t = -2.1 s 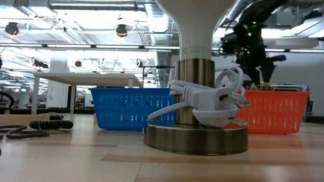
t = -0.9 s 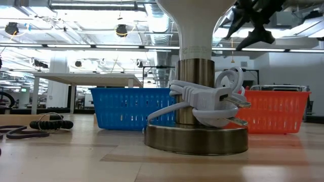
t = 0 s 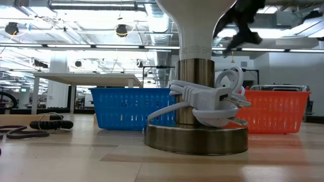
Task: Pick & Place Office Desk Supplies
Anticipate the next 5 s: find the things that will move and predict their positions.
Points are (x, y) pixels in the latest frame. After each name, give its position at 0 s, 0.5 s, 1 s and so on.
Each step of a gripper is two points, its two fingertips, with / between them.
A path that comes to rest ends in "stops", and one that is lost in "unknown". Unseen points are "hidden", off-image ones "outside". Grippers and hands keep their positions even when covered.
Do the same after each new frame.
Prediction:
tan rubber band: hidden hidden hidden hidden (214, 43) (236, 38) (256, 31) (242, 45) (250, 68) (251, 81) (253, 90)
robot's right gripper: (212, 43)/(223, 54) (224, 96)/(232, 99) (222, 118)/(228, 116) (219, 107)/(219, 107) (213, 43)/(213, 43) (226, 10)/(226, 10) (243, 14)/(243, 14) (249, 23)/(249, 23) (247, 52)/(247, 52) (243, 68)/(243, 68) (232, 72)/(238, 76)

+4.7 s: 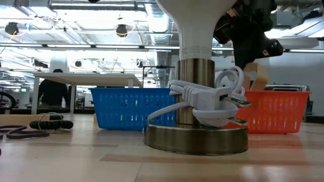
tan rubber band: (252, 86) (254, 94) (253, 100) (252, 102) hidden hidden hidden hidden hidden hidden hidden
thin black rubber band: hidden hidden hidden hidden hidden hidden hidden hidden (272, 67) (252, 72) (240, 80)
robot's right gripper: (239, 72)/(240, 72) (227, 71)/(237, 78) (234, 65)/(249, 73) (320, 56)/outside outside outside outside outside (253, 43)/(253, 43) (232, 50)/(232, 50) (236, 57)/(236, 57)

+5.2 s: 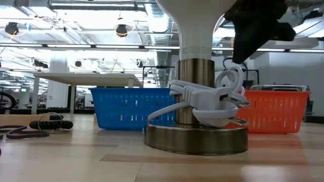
robot's left gripper: outside outside outside outside outside outside (60, 25)/(59, 17) (2, 97)/(5, 95) (5, 121)/(8, 122) (24, 109)/(24, 109) (36, 114)/(39, 111)
robot's right gripper: (235, 64)/(236, 64) (239, 66)/(258, 75) (238, 70)/(262, 77) (225, 65)/(246, 74) (244, 77)/(262, 82) (242, 78)/(260, 82) (231, 57)/(248, 64) (226, 44)/(242, 53) stops

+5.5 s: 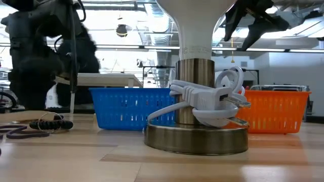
tan rubber band: (23, 117) (99, 48) (139, 37) (163, 31) (186, 25) (186, 24) (190, 25) (198, 29) (225, 41) (245, 56) (252, 76)
robot's left gripper: (37, 120)/(38, 120) (120, 34)/(120, 34) (146, 22)/(146, 22) (169, 10)/(169, 10) (177, 1)/(177, 1) outside outside (156, 6)/(156, 1) outside outside outside
robot's right gripper: (226, 42)/(242, 51) (226, 43)/(240, 52) (189, 11)/(199, 24) (177, 1)/(184, 14) (170, 4)/(176, 19) (167, 7)/(173, 20) (169, 12)/(169, 13) (185, 21)/(185, 21) (215, 45)/(215, 45) (231, 70)/(231, 70) (233, 77)/(233, 77)

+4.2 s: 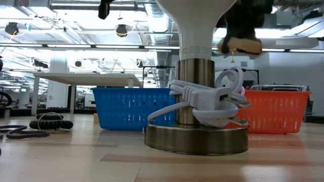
tan rubber band: (240, 47) (249, 62) (253, 91) (245, 90) hidden hidden hidden hidden hidden hidden hidden
tan rubber band: (112, 119) (112, 119) (112, 119) (112, 119) (112, 119) (112, 119) (112, 119) (112, 119) (112, 119) (110, 118) (113, 96)
robot's left gripper: outside outside outside outside outside outside (98, 44)/(98, 39) (102, 95)/(95, 94) (107, 111)/(99, 113) (105, 121)/(99, 123) (107, 108)/(107, 108)
robot's right gripper: (223, 53)/(223, 53) (236, 71)/(236, 71) (230, 91)/(230, 91) (233, 89)/(233, 92) (239, 87)/(240, 94) (208, 57)/(212, 66) (205, 30)/(207, 37) (209, 19)/(211, 27) (209, 17)/(211, 25) (209, 16)/(211, 25) (209, 14)/(211, 23)

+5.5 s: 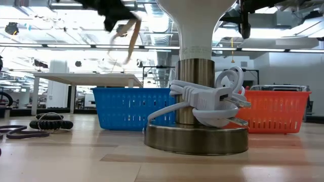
tan rubber band: (124, 41) (153, 35) (182, 29) (187, 27) (187, 27) hidden hidden (210, 40) (237, 39) (256, 53) (256, 78)
robot's left gripper: (139, 19)/(139, 19) outside outside outside outside outside outside outside outside outside outside
robot's right gripper: (208, 10)/(210, 19) outside/(207, 7) outside/(205, 1) outside outside outside (184, 5)/(184, 5) (192, 10)/(192, 10) (214, 20)/(214, 20) (230, 31)/(230, 31) (223, 67)/(223, 67)

